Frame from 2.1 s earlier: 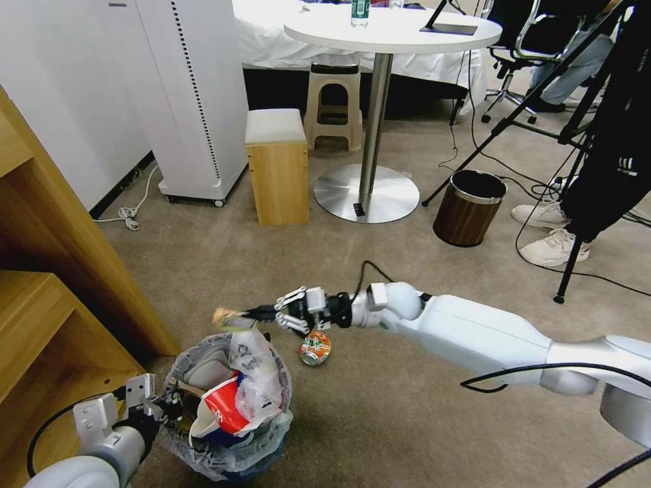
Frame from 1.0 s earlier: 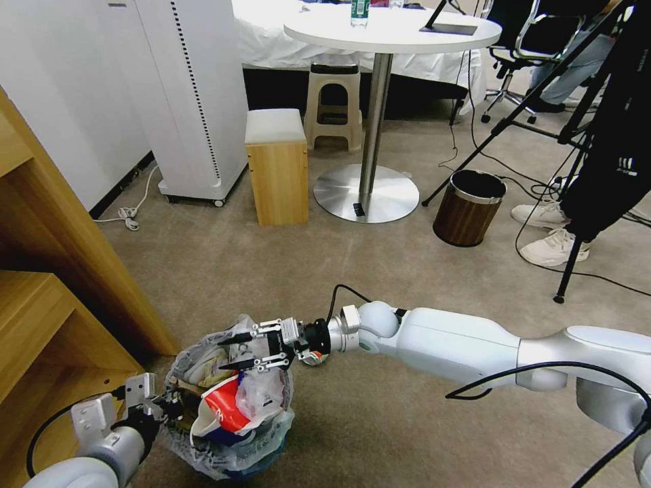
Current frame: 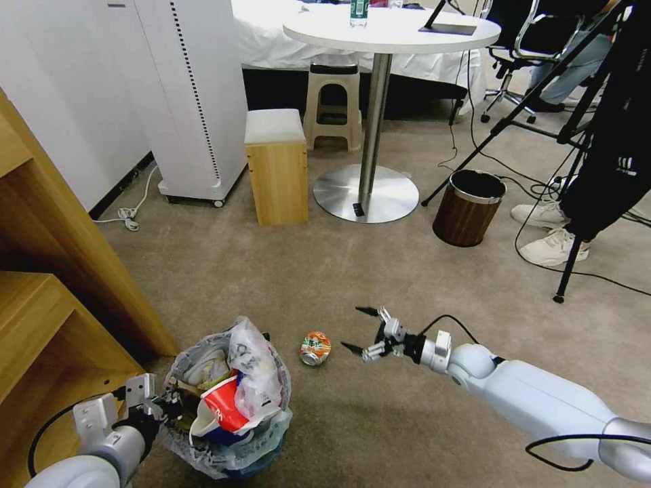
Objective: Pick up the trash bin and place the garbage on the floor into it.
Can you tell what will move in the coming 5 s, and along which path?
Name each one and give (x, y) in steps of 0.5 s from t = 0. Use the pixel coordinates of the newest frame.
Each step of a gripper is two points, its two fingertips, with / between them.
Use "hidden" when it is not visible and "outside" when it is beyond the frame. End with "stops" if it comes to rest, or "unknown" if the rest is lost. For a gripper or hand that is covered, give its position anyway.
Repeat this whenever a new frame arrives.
blue trash bin with plastic liner: (226, 406) (227, 403) (229, 401) (230, 399) (232, 396) (232, 394) stops
crumpled tan wrapper: (210, 379) (211, 377) (213, 374) (215, 372) (216, 369) stops
robot's left gripper: (184, 389)/(184, 389) (185, 387)/(185, 387) (187, 384)/(187, 384) (189, 382)/(189, 382) (188, 379)/(189, 379) stops
robot's right gripper: (357, 310)/(343, 344) (372, 325)/(360, 359) (378, 318)/(367, 350) (345, 315)/(337, 347) (334, 325)/(327, 357) (336, 329)/(331, 360) (334, 320)/(330, 351) (327, 322)/(325, 354) (318, 323)/(316, 357) (323, 338)/(323, 373) (329, 335)/(329, 368)

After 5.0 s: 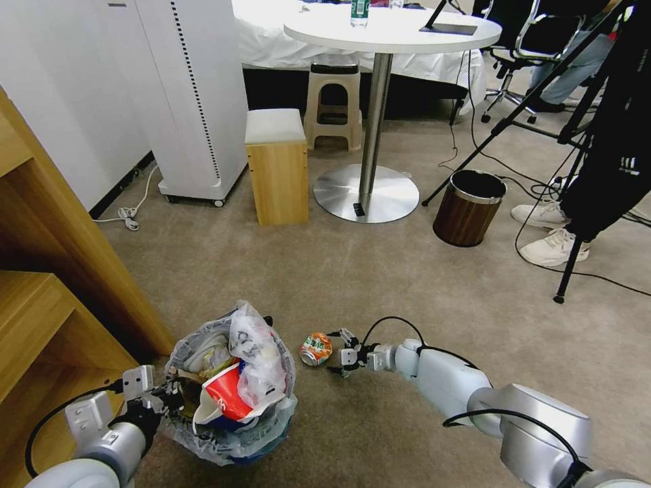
blue trash bin with plastic liner: (230, 390) (231, 390) (233, 389) (234, 386) (237, 387) (237, 387) (233, 392) (229, 398) (228, 401) stops
crushed orange can: (316, 349) (316, 349) (315, 348) (315, 348) (315, 347) (315, 345) (323, 317) (332, 290) (252, 306) (209, 324) (219, 344)
crumpled tan wrapper: (215, 365) (215, 365) (217, 363) (219, 360) (223, 360) (223, 360) (218, 366) (214, 372) (212, 375) stops
robot's left gripper: (186, 376)/(186, 376) (187, 376)/(187, 376) (188, 375)/(188, 375) (189, 372)/(190, 372) (192, 373)/(192, 373) (192, 373)/(192, 373) (188, 376)/(188, 376) (186, 385)/(186, 385) (183, 390)/(183, 390) (181, 386)/(182, 386) (180, 385)/(181, 385)
robot's right gripper: (329, 335)/(329, 368) (328, 330)/(329, 362) (326, 326)/(326, 359) (323, 330)/(323, 357) (320, 340)/(320, 351) (321, 348)/(321, 348) (325, 327)/(325, 327) (334, 290)/(334, 290) (263, 289)/(263, 290) (214, 343)/(214, 344) (235, 352)/(235, 352)

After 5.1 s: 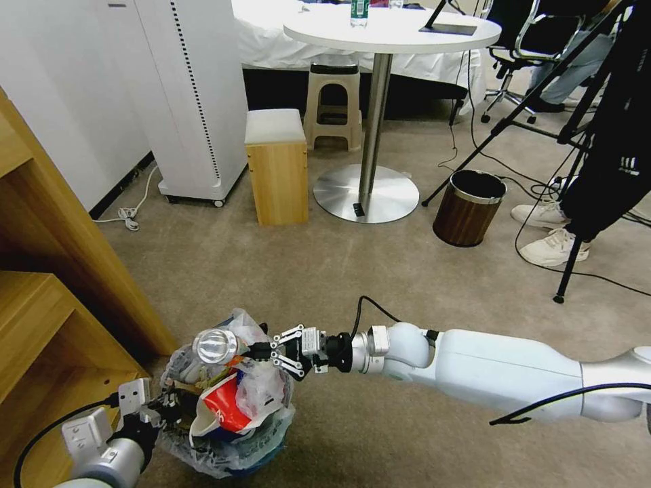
blue trash bin with plastic liner: (227, 404) (229, 406) (229, 406) (221, 409) (215, 413) (210, 417) (205, 420) (202, 419) (201, 415) stops
crushed orange can: (221, 348) (220, 353) (215, 362) (199, 378) (197, 381) (194, 383) (190, 383) (186, 381) (187, 374) stops
robot's left gripper: (181, 386)/(181, 386) (181, 388)/(182, 388) (181, 387)/(181, 387) (174, 389)/(174, 389) (171, 405)/(171, 405) (175, 401)/(175, 401) (165, 401)/(165, 401) (163, 404)/(164, 404) (154, 404)/(171, 400) (132, 398)/(174, 388) (120, 396)/(168, 387)
robot's right gripper: (238, 354)/(238, 354) (236, 359)/(236, 360) (233, 356)/(230, 375) (231, 334)/(222, 386) (253, 261)/(232, 321) (331, 225)/(304, 272) (377, 207)/(346, 251) (377, 211)/(345, 252) (376, 214)/(345, 256) (370, 216)/(339, 259) (365, 217)/(334, 259)

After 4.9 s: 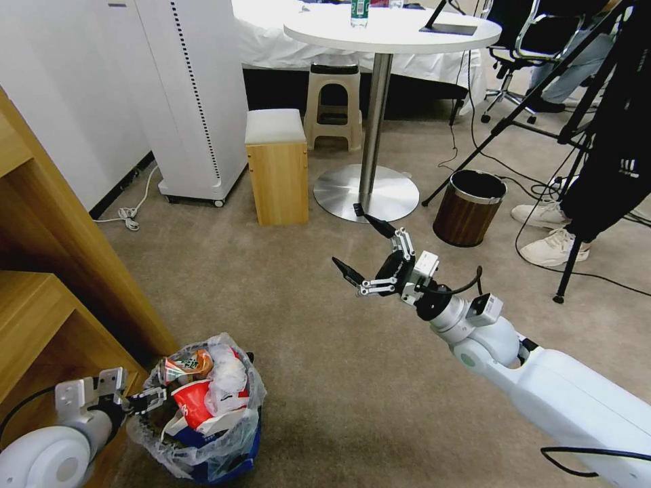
robot's left gripper: (122, 397)/(170, 388) (112, 399)/(161, 391) (105, 400)/(157, 393) (90, 400)/(145, 392) (95, 388)/(149, 377) (102, 370)/(157, 357) (108, 364)/(163, 353) (116, 359)/(172, 349) (122, 358)/(178, 350) (122, 353)/(178, 346) (129, 353)/(185, 349)
robot's right gripper: (366, 218)/(335, 261) (361, 214)/(329, 257) (355, 216)/(324, 259) (348, 216)/(317, 258) (359, 218)/(327, 257) (395, 214)/(358, 242) (451, 231)/(413, 242) (481, 255)/(442, 260) (516, 269)/(471, 270) (548, 269)/(499, 267) (546, 268)/(498, 262)

